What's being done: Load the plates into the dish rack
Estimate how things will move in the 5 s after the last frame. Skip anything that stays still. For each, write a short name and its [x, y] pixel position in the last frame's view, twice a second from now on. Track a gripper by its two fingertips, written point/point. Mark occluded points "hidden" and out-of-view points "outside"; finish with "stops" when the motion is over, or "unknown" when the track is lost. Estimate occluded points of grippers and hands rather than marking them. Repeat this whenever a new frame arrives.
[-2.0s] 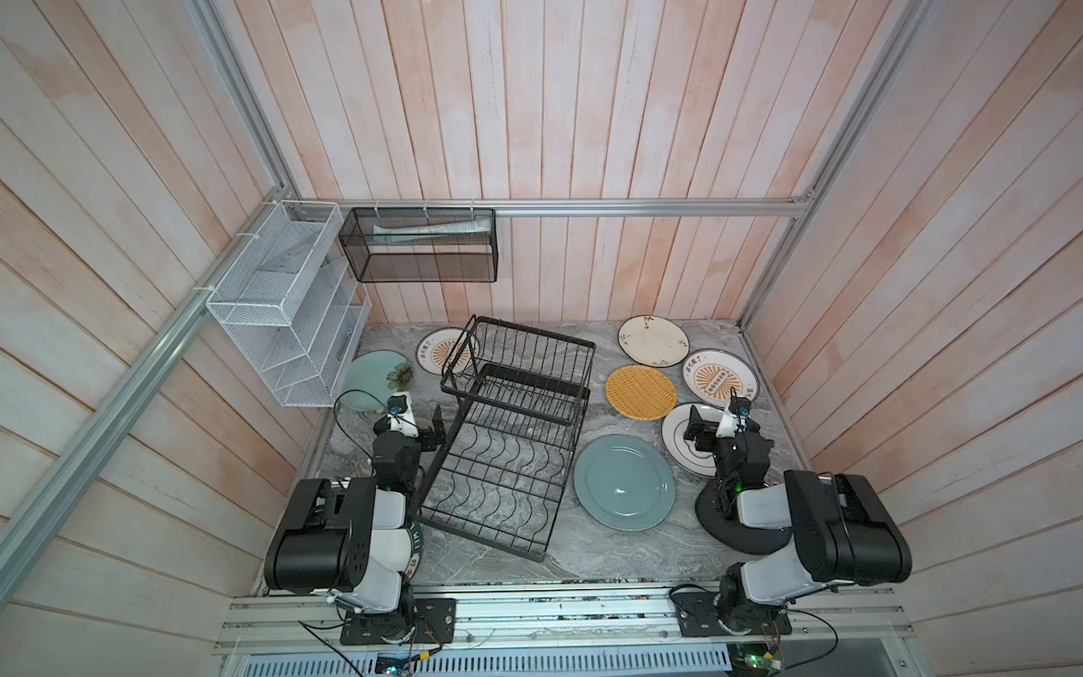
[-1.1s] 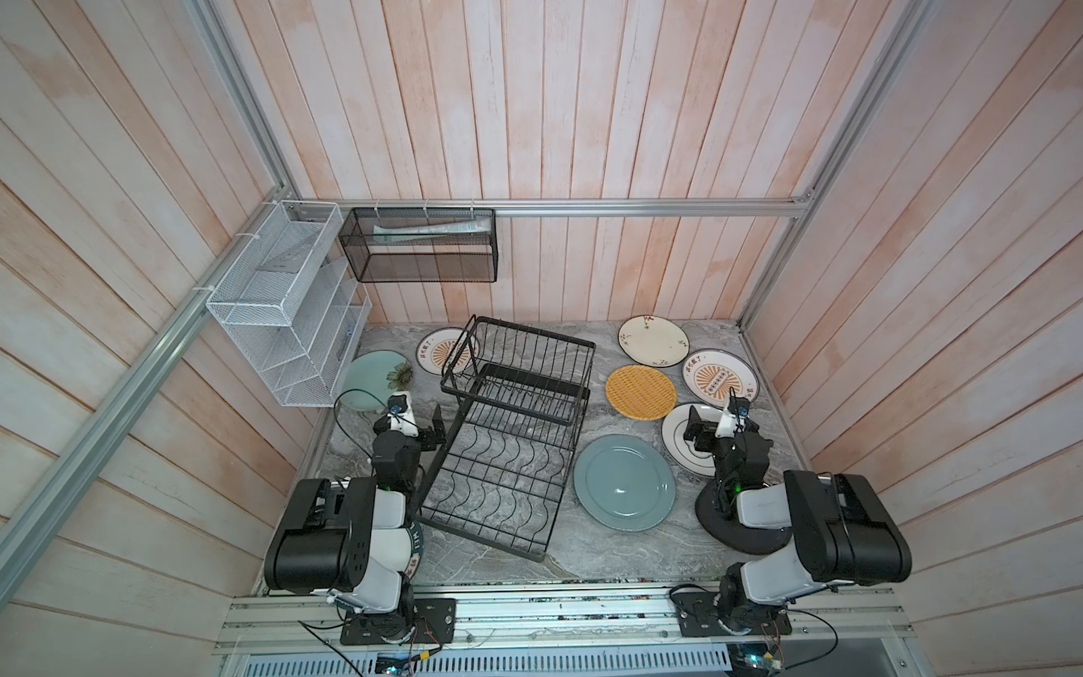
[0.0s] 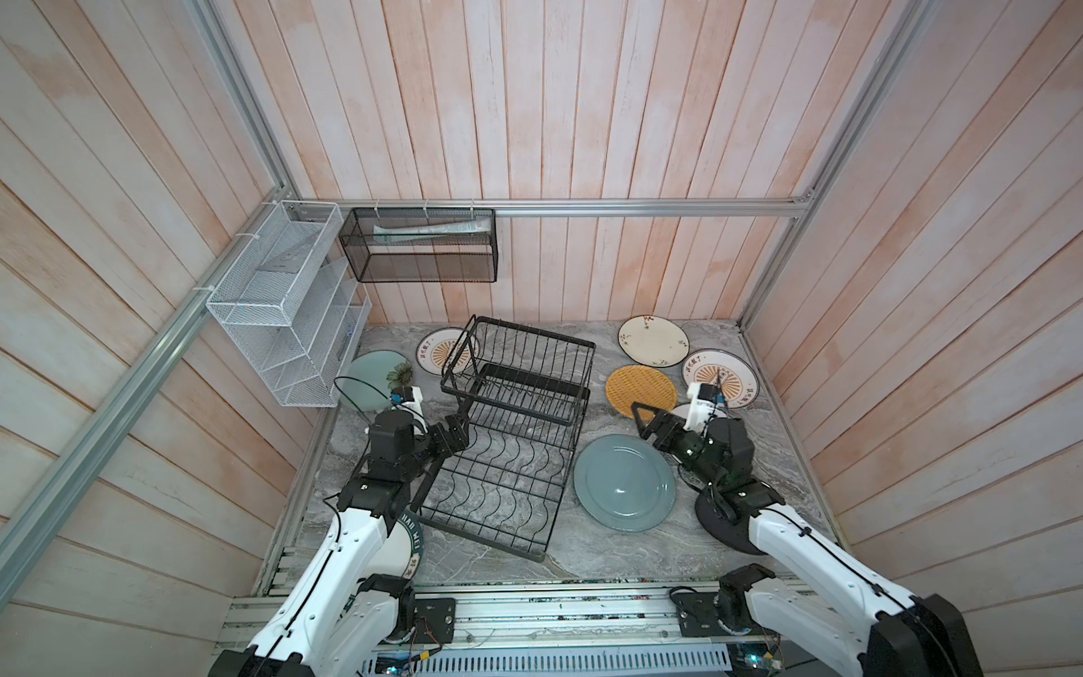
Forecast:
black wire dish rack: [508, 435] [508, 435] [510, 431] [522, 411] [530, 391] [541, 383] stops
white plate with green lettered rim: [371, 555] [371, 555] [371, 555] [371, 555] [371, 555] [371, 555] [371, 555] [371, 555] [371, 555] [387, 535] [413, 496]
large grey-green plate: [624, 482] [624, 482] [624, 482] [633, 484] [640, 485] [651, 487] stops
robot's left gripper: [429, 429]/[466, 417] [444, 432]/[476, 422] [453, 419]/[483, 412] [463, 394]/[490, 388] [478, 386]/[504, 381] [463, 380]/[493, 371] [398, 414]/[435, 391] [384, 527]/[410, 484] [395, 534]/[419, 492] [407, 507]/[427, 468] [426, 459]/[442, 424]
robot's right gripper: [637, 404]/[660, 412] [583, 413]/[603, 417] [574, 386]/[589, 389] [577, 358]/[587, 360] [582, 330]/[592, 333] [592, 321]/[605, 327] [634, 321]/[649, 332] [624, 376]/[648, 382] [612, 431]/[634, 424] stops

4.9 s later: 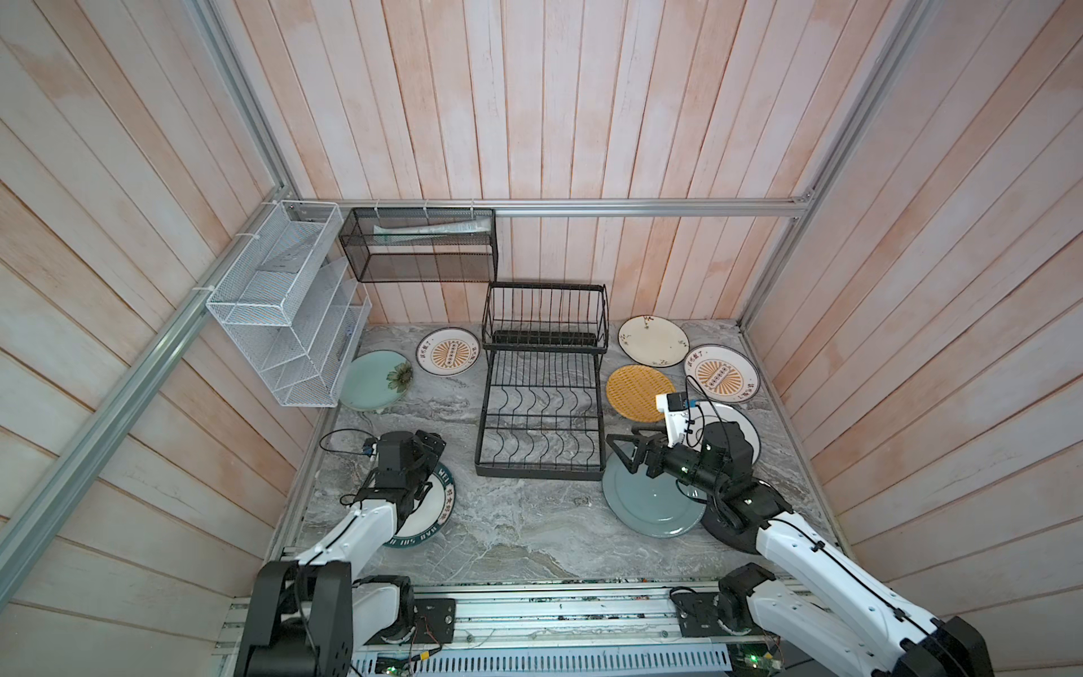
white plate with green lettered rim: [409, 503] [426, 467] [425, 467] [425, 467] [427, 463] [428, 451] [404, 435] [420, 399] [520, 428] [530, 427] [535, 426]
robot's left gripper: [421, 473]/[438, 437] [414, 426]/[437, 396] [363, 482]/[379, 448] [387, 492]/[396, 465] [396, 488]/[400, 472] [402, 480]/[402, 477] [380, 465]/[380, 463] [386, 426]/[387, 424] [476, 432]/[477, 431] [492, 430]/[493, 430] [492, 427]/[493, 426]
robot's right gripper: [609, 438]/[631, 429] [612, 441]/[633, 431] [592, 454]/[611, 443] [589, 455]/[607, 442] [590, 456]/[607, 443] [591, 457]/[608, 443] [594, 455]/[612, 443] [603, 440]/[626, 431] [591, 431]/[610, 421] [577, 435]/[585, 432] [575, 424]/[580, 425]

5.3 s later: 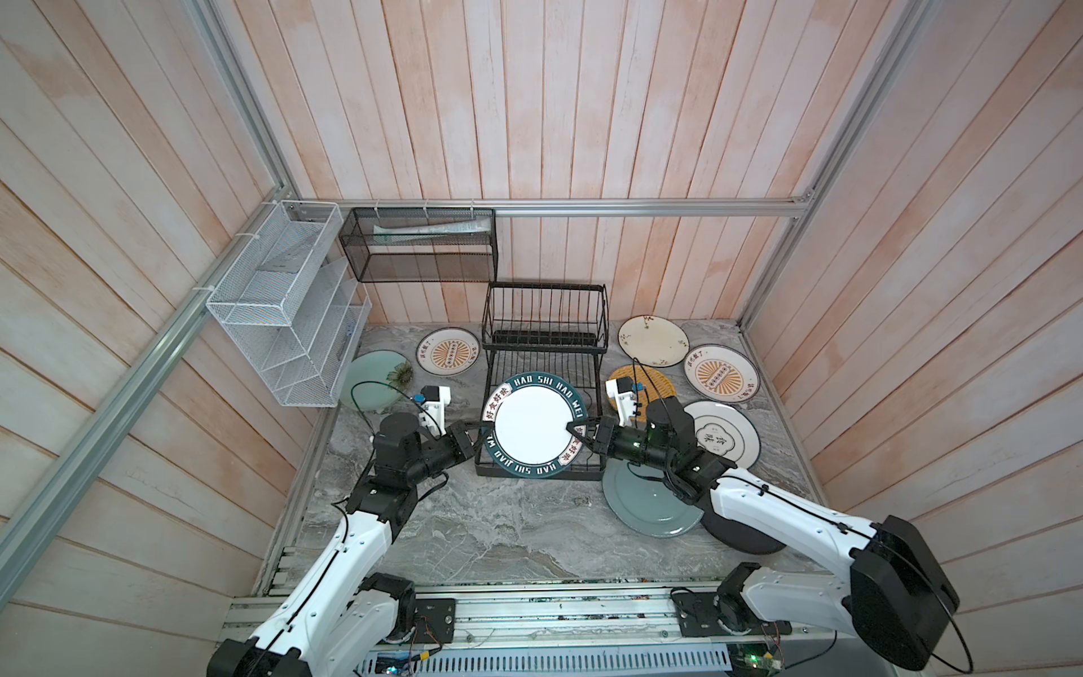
white plate with green lettered rim: [535, 425] [558, 394] [578, 354] [597, 313] [612, 281] [610, 284] [607, 286] [605, 289] stops
large grey-green plate: [653, 487] [653, 487] [659, 490] [664, 492] [669, 495] stops
robot's left gripper: [492, 425]/[493, 425] [461, 425]/[488, 414] [459, 445]/[492, 432] [477, 449]/[511, 441] [493, 454]/[528, 449] [465, 440]/[504, 441] [467, 455]/[504, 459] stops
robot's right gripper: [569, 426]/[572, 428] [595, 404]/[595, 404] [635, 331]/[636, 331] [641, 298]/[642, 298] [642, 293]/[643, 293] [641, 287]/[642, 288] [628, 283]/[629, 283] [618, 289]/[619, 289] [618, 295]/[620, 295] [612, 297]/[624, 298] [600, 298]/[632, 299]

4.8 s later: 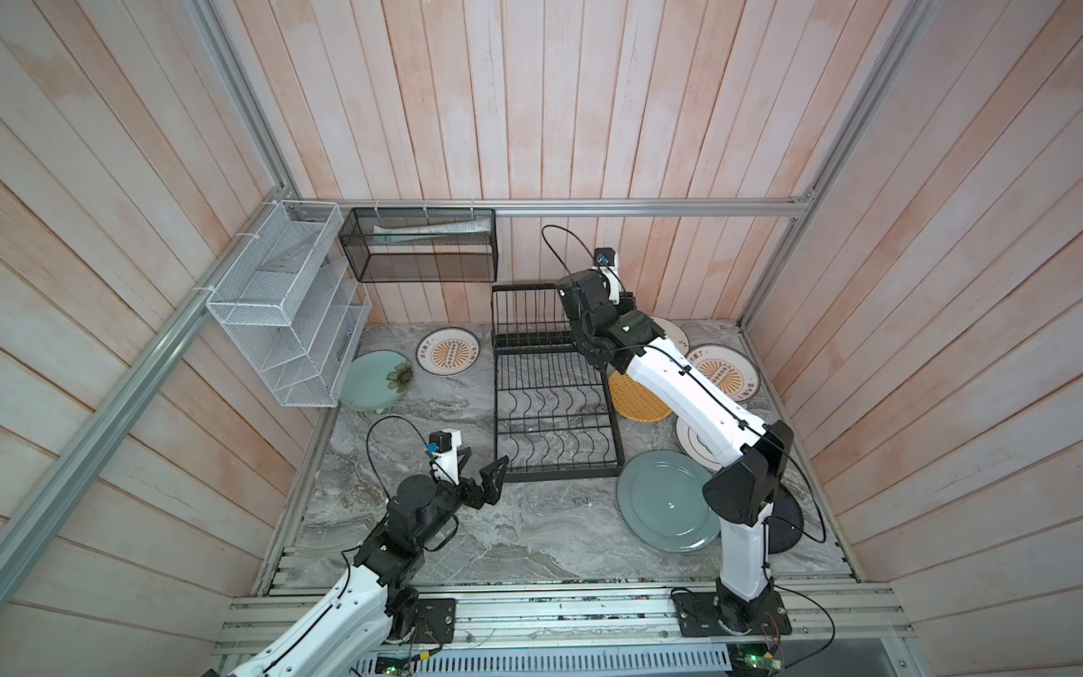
yellow woven-pattern plate: [640, 393] [640, 393] [640, 393] [640, 393] [640, 393] [640, 393] [640, 393] [640, 392] [641, 390] [651, 380] [665, 383]
robot's left gripper: [471, 450]/[507, 459] [472, 450]/[508, 459] [473, 450]/[508, 460] [473, 449]/[508, 459] [475, 450]/[509, 463] [476, 450]/[509, 463] [497, 462]/[526, 477] [507, 465]/[532, 483] [505, 463]/[531, 481] [502, 461]/[529, 479] [493, 454]/[522, 467]
robot's right gripper: [607, 298]/[627, 299] [594, 294]/[641, 295] [618, 278]/[671, 281] [705, 334]/[754, 349] [672, 389]/[693, 407] [660, 400]/[671, 423] [648, 398]/[655, 421] [649, 393]/[651, 412] [649, 404]/[649, 405] [656, 400]/[656, 401] [686, 388]/[686, 389]

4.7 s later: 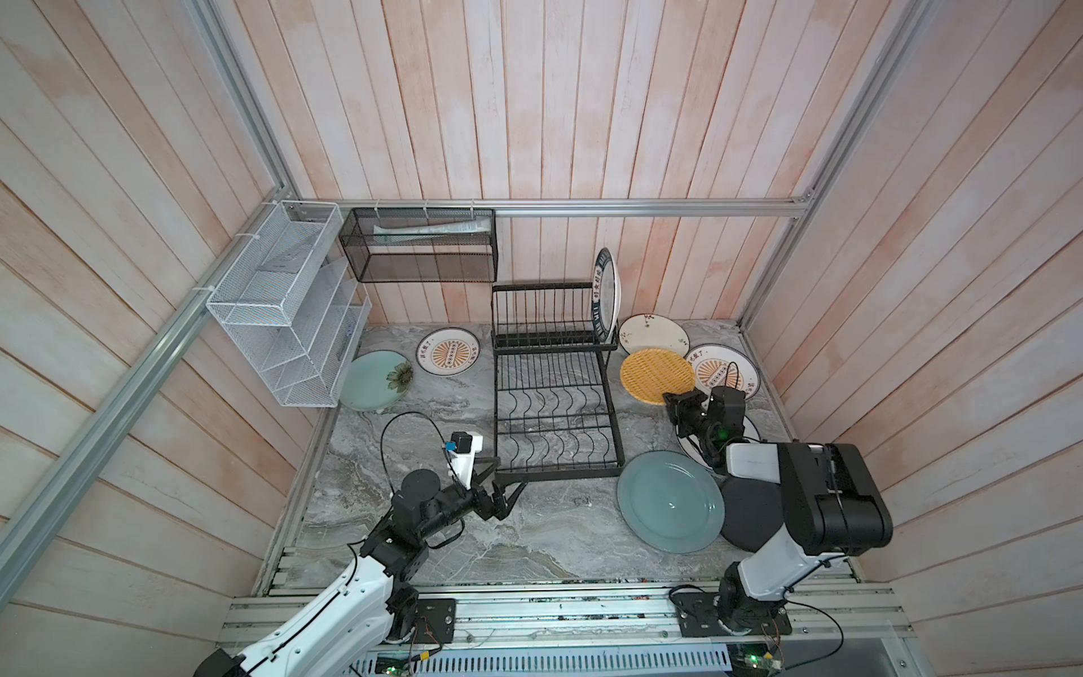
yellow woven-pattern plate: [657, 376] [671, 388] [681, 403] [674, 414] [669, 419] [665, 425] [657, 432] [652, 444] [624, 403] [585, 325] [579, 273]
robot's left gripper: [501, 460]/[528, 477] [486, 452]/[515, 465] [519, 447]/[549, 464] [641, 440]/[663, 488] [657, 441]/[663, 464] [654, 438]/[657, 448] [652, 449]/[652, 452] [647, 465]/[647, 468] [621, 476]/[623, 479] [578, 349]/[581, 351] [585, 283]/[589, 283]
robot's right gripper: [666, 393]/[666, 395] [696, 397]/[697, 398] [697, 420]/[698, 421] [689, 433]/[690, 435] [687, 439]/[687, 441] [683, 442]/[684, 444] [678, 442]/[680, 449] [686, 394]/[702, 424] [698, 375]/[720, 391] [654, 408]/[674, 399] [627, 435]/[647, 418]

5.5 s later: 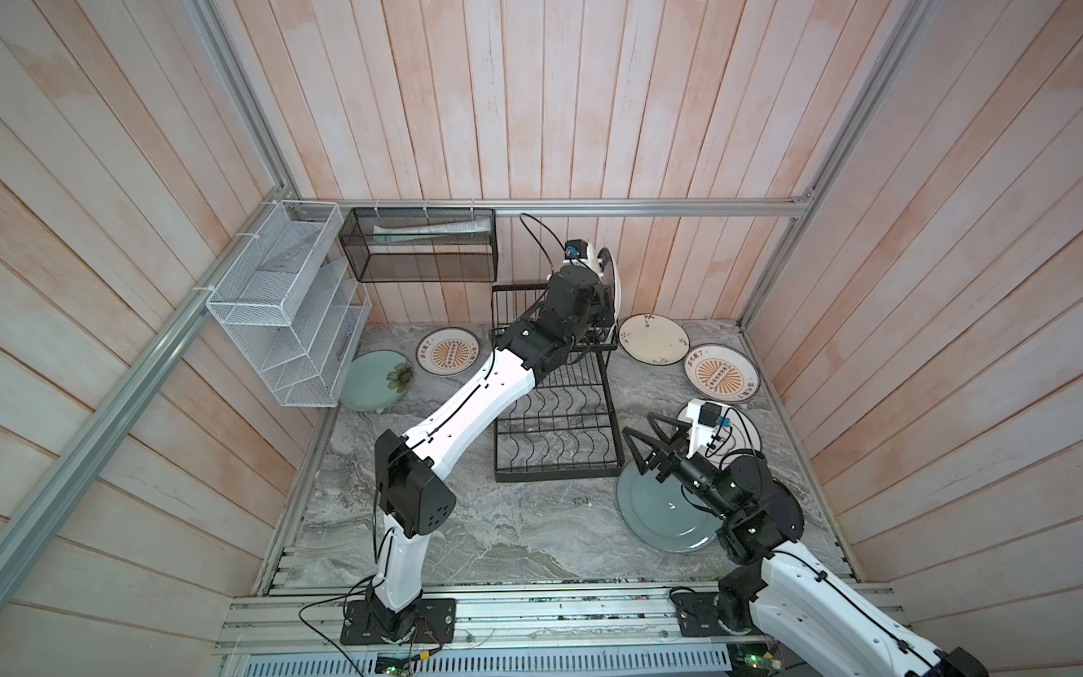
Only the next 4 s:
robot's left gripper: [599, 287]/[602, 287] [599, 294]/[602, 294] [597, 302]/[600, 302] [598, 302]/[601, 302] [589, 298]/[599, 299] [591, 291]/[604, 291] [595, 286]/[613, 287] [586, 282]/[605, 283] [525, 285]/[557, 285]

